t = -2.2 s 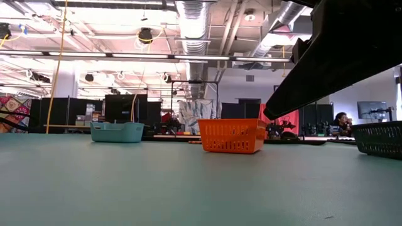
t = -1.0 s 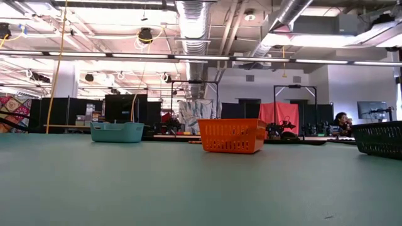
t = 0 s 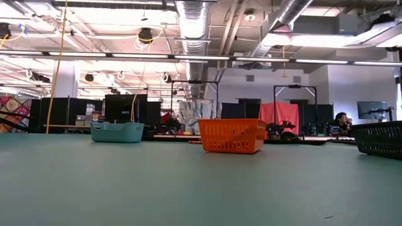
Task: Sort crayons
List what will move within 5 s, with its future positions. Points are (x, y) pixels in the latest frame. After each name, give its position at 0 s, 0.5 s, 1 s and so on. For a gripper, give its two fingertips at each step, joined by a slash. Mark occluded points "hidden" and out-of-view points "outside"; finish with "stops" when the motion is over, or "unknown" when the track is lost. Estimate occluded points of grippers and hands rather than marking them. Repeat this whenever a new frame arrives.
orange crayon: hidden hidden hidden (219, 78) (235, 107) (237, 121) hidden hidden hidden hidden hidden
robot's left gripper: outside outside outside (15, 38)/outside outside outside outside outside outside outside outside
robot's right gripper: outside outside outside (201, 62)/(201, 62) (218, 100)/(218, 100) (228, 117)/(224, 113) (230, 113)/(222, 105) (235, 92)/(226, 86) (237, 86)/(228, 80) (237, 86)/(228, 80) (249, 81)/(240, 74)

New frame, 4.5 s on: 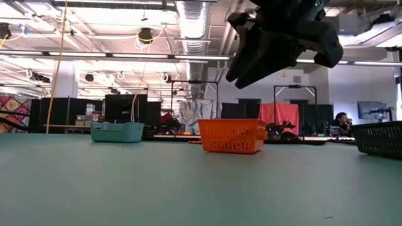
red-orange crayon: hidden hidden (94, 4) hidden (251, 42) (239, 79) hidden hidden hidden hidden hidden
robot's left gripper: outside outside outside outside (263, 28)/(263, 28) (247, 71)/(247, 71) (238, 112)/(242, 110) (206, 95)/(206, 88) (4, 75)/outside outside outside
robot's right gripper: (237, 86)/(228, 80) (249, 81)/(240, 74) (267, 20)/(254, 21) outside (322, 53)/(313, 52) (395, 39)/(372, 41) (396, 41)/(373, 43) (396, 41)/(373, 43) (386, 40)/(365, 43) (364, 39)/(348, 43) (357, 40)/(341, 43)

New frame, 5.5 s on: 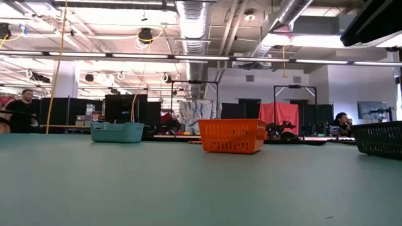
blue crayon: hidden hidden hidden hidden hidden hidden (1, 134) (93, 82) (133, 89) (130, 103) (125, 108)
robot's left gripper: outside outside outside outside outside outside outside (99, 76)/(99, 76) (133, 88)/(133, 88) (133, 102)/(133, 102) (127, 106)/(127, 107)
robot's right gripper: (357, 40)/(341, 42) (358, 38)/(342, 41) (358, 38)/(342, 41) (334, 37)/(320, 41) (317, 34)/(304, 39) (322, 34)/(308, 39) (322, 33)/(307, 38) (322, 33)/(307, 38) (324, 39)/(309, 42) (305, 62)/(296, 61) (287, 74)/(281, 71)

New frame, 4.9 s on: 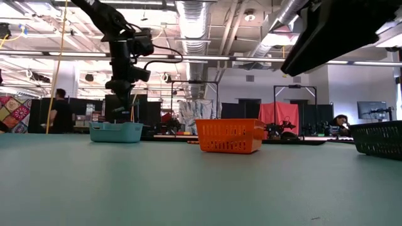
robot's left gripper: (128, 106)/(128, 106) (129, 116)/(128, 119) (168, 99)/(168, 97) (174, 106)/(170, 109) (180, 117)/(176, 121) (185, 109)/(181, 114) (179, 116)/(175, 121) stops
robot's right gripper: (290, 72)/(284, 70) (283, 78)/(278, 75) (252, 80)/(251, 75) (243, 96)/(243, 94) (222, 97)/(223, 97) (207, 107)/(209, 107) (206, 132)/(209, 132) (206, 136)/(209, 136) (208, 141)/(210, 141) stops

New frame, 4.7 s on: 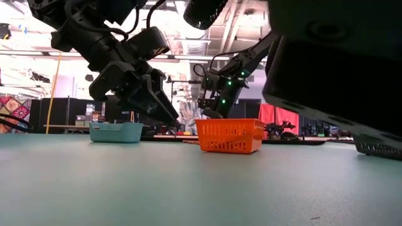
orange crayon: (196, 142) (193, 143) (188, 143) stops
robot's left gripper: (177, 116)/(173, 121) (177, 117)/(172, 122) (177, 117)/(172, 122) (174, 119)/(170, 124) (170, 122)/(166, 129) (171, 120)/(166, 128) (174, 120)/(170, 129) (176, 119)/(174, 127) (182, 111)/(181, 117) (176, 126)/(173, 127) (184, 129)/(181, 131)
robot's right gripper: (208, 141)/(208, 141) (210, 143)/(211, 143) (213, 145)/(213, 145) (213, 138)/(213, 138) (225, 113)/(225, 113) (266, 72)/(266, 72) (329, 62)/(329, 62) outside outside outside outside/(396, 104)

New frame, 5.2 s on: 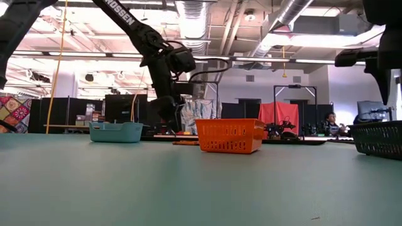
orange crayon: (188, 143) (188, 143) (190, 143) (193, 143) (194, 143) (194, 143) (194, 143) (191, 132) (218, 110) hidden hidden
robot's left gripper: (180, 129)/(177, 132) (180, 133)/(177, 134) (178, 142)/(176, 144) (180, 146)/(179, 146) (185, 145)/(186, 145) (182, 150)/(183, 151) (178, 152)/(178, 152) (181, 133)/(181, 133) (204, 113)/(204, 113) (224, 107)/(224, 107) (221, 112)/(223, 108)
robot's right gripper: outside/(391, 102) outside/(386, 103) outside/(382, 105) outside/(382, 107) outside/(385, 105) outside/(386, 105) outside/(386, 105) outside/(381, 104) (401, 109)/(378, 104) (393, 109)/(372, 102) (392, 109)/(371, 103)

